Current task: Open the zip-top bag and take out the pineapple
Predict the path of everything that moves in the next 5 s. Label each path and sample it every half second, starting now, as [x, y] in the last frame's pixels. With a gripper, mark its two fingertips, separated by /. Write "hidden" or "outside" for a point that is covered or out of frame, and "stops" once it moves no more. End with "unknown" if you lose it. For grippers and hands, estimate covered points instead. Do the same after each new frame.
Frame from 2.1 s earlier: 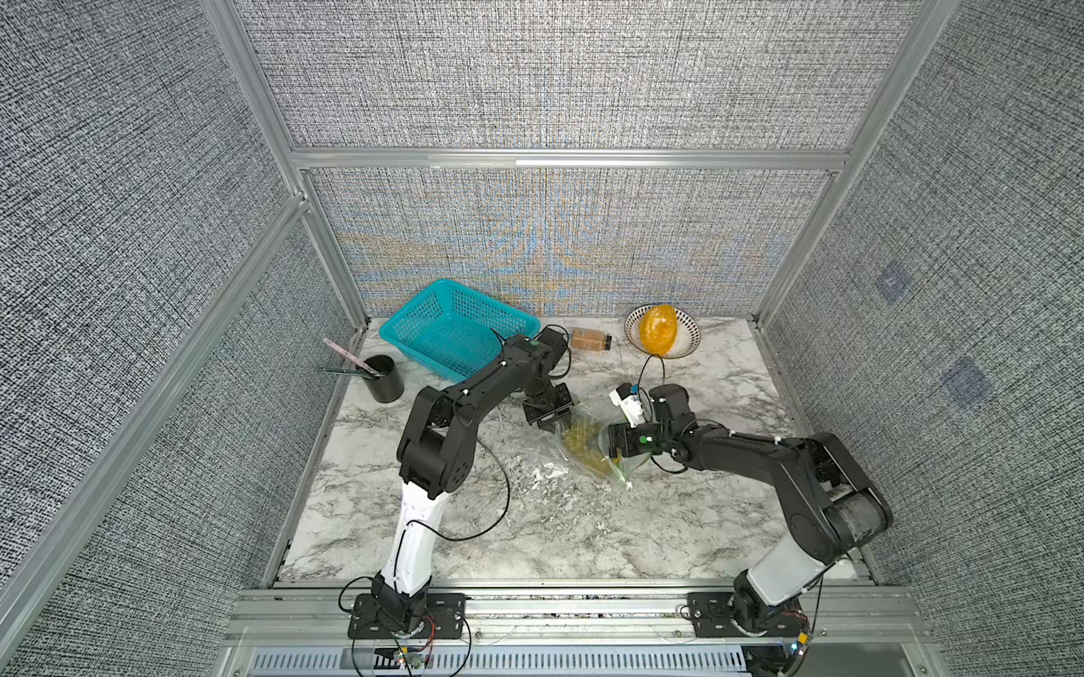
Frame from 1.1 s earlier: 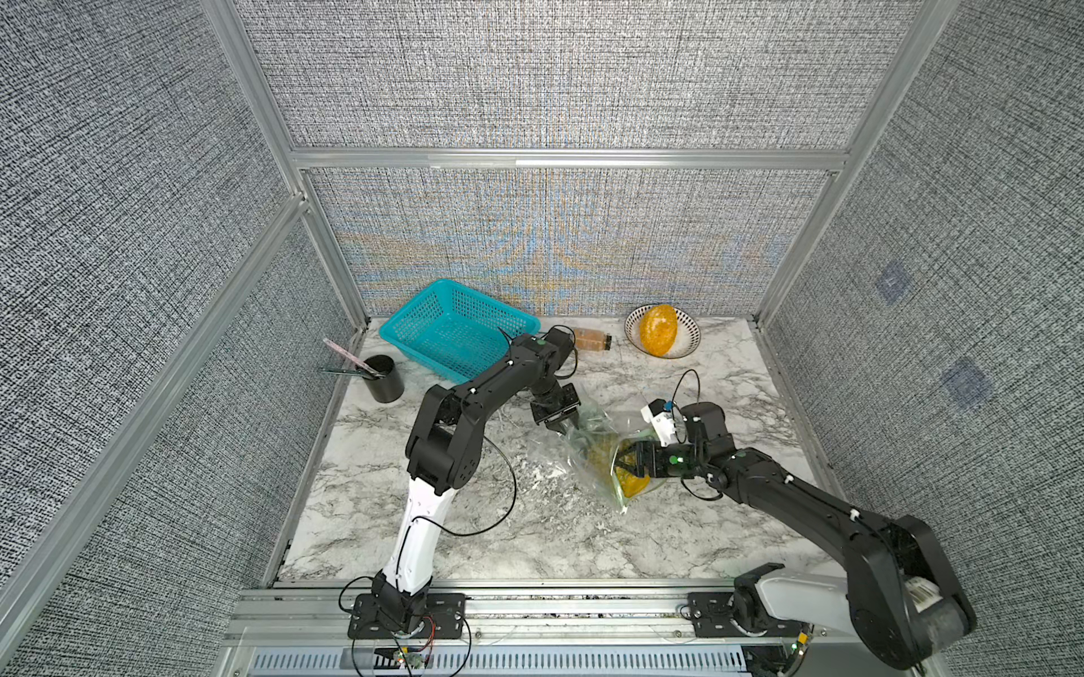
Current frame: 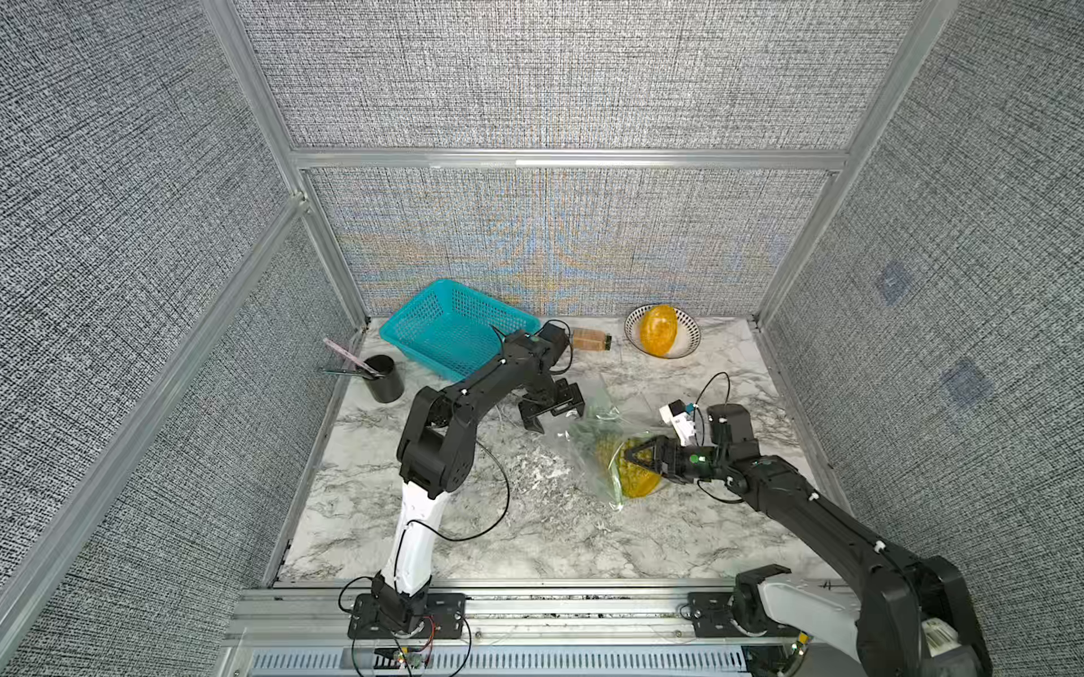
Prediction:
yellow pineapple: [627, 462] [618, 448] [610, 418] [608, 398] [609, 394] [612, 417] [614, 426] [613, 425] [613, 425] [618, 432] [623, 442]
clear zip-top bag: [606, 443] [597, 427] [589, 398] [592, 371] [594, 362] [593, 386] [591, 399] [591, 401] [589, 399] [588, 391] [578, 401]
robot's left gripper: [545, 431]/[580, 416] [543, 410]/[577, 385] [533, 415]/[559, 388] [563, 396]/[572, 385] [562, 385]/[562, 385] [550, 376]/[551, 375] [537, 405]/[563, 374] [542, 401]/[562, 372] [553, 382]/[554, 381] [542, 369]/[543, 369] [526, 374]/[527, 373]
robot's right gripper: [625, 455]/[640, 463] [619, 439]/[630, 450] [615, 405]/[620, 423] [617, 382]/[614, 404] [622, 382]/[615, 405] [622, 403]/[620, 427] [625, 414]/[622, 438] [626, 412]/[621, 438] [626, 412]/[620, 439] [629, 419]/[625, 446] [639, 429]/[635, 456]

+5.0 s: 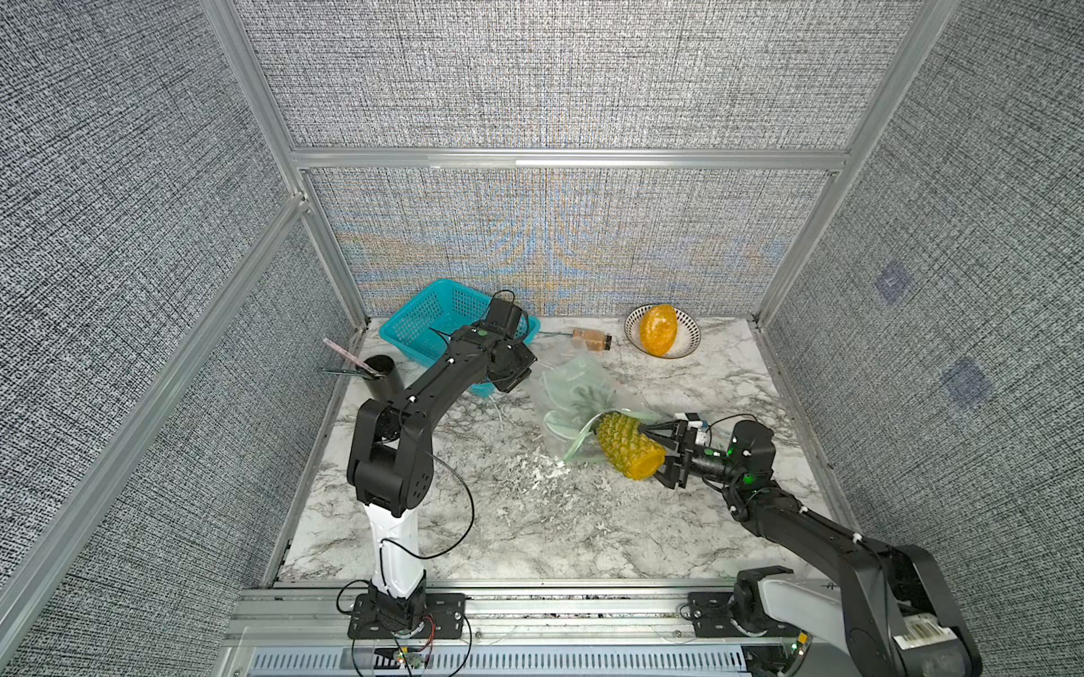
yellow pineapple: [623, 442] [630, 459] [639, 465] [638, 480] [636, 488] [634, 480] [634, 468] [636, 464] [633, 449] [622, 413] [611, 377]
clear zip-top bag: [578, 401] [571, 403] [574, 399] [571, 396] [570, 397] [576, 398] [579, 400] [581, 400] [580, 394] [572, 382] [564, 369]
robot's left gripper: [526, 374]/[527, 373] [528, 369]/[529, 368] [532, 364]/[532, 364] [539, 355]/[539, 355] [548, 349]/[549, 347] [536, 348]/[563, 319] [517, 406]/[551, 381] [548, 430]/[577, 412] [562, 416]/[568, 411] [558, 394]/[572, 383] [512, 351]/[537, 326]
robot's right gripper: [639, 429]/[635, 456] [642, 447]/[641, 473] [653, 454]/[651, 482] [649, 475]/[651, 503] [647, 481]/[650, 509] [645, 465]/[649, 493] [645, 452]/[649, 479] [647, 448]/[650, 474] [648, 459]/[653, 485] [651, 426]/[652, 452] [624, 366]/[626, 390]

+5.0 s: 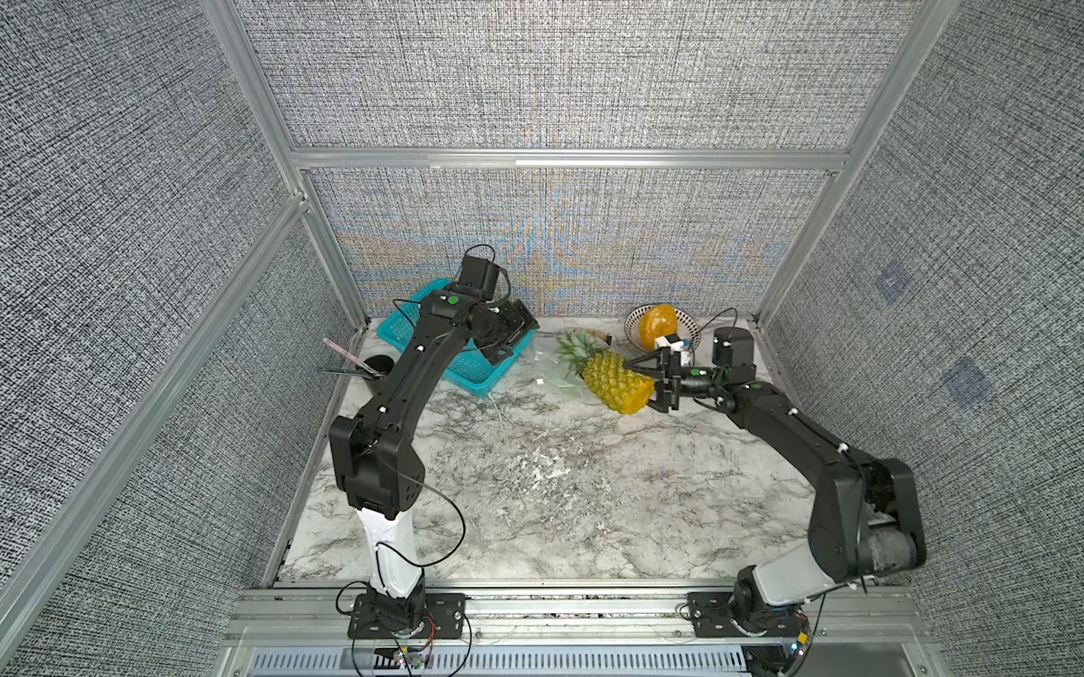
yellow pineapple: [611, 377] [592, 370] [621, 399] [603, 371] [531, 337] [495, 314] [473, 333] [443, 361] stops
clear zip-top bag: [564, 369] [548, 378] [576, 414] stops
robot's left gripper: [512, 351]/[537, 326] [501, 389]/[521, 365] [544, 422]/[566, 399] [512, 372]/[531, 346] [463, 386]/[483, 358] [453, 388]/[473, 360] [452, 390]/[473, 362] [453, 390]/[474, 362] [445, 383]/[475, 350] [401, 385]/[439, 359] [380, 405]/[424, 390]
robot's right gripper: [624, 366]/[626, 390] [605, 355]/[605, 380] [635, 388]/[635, 414] [617, 359]/[618, 384] [542, 325]/[542, 349] [513, 305]/[509, 327] [501, 310]/[500, 338] [504, 307]/[503, 335] [591, 323]/[599, 349] [694, 384]/[730, 397] [724, 416]/[766, 431]

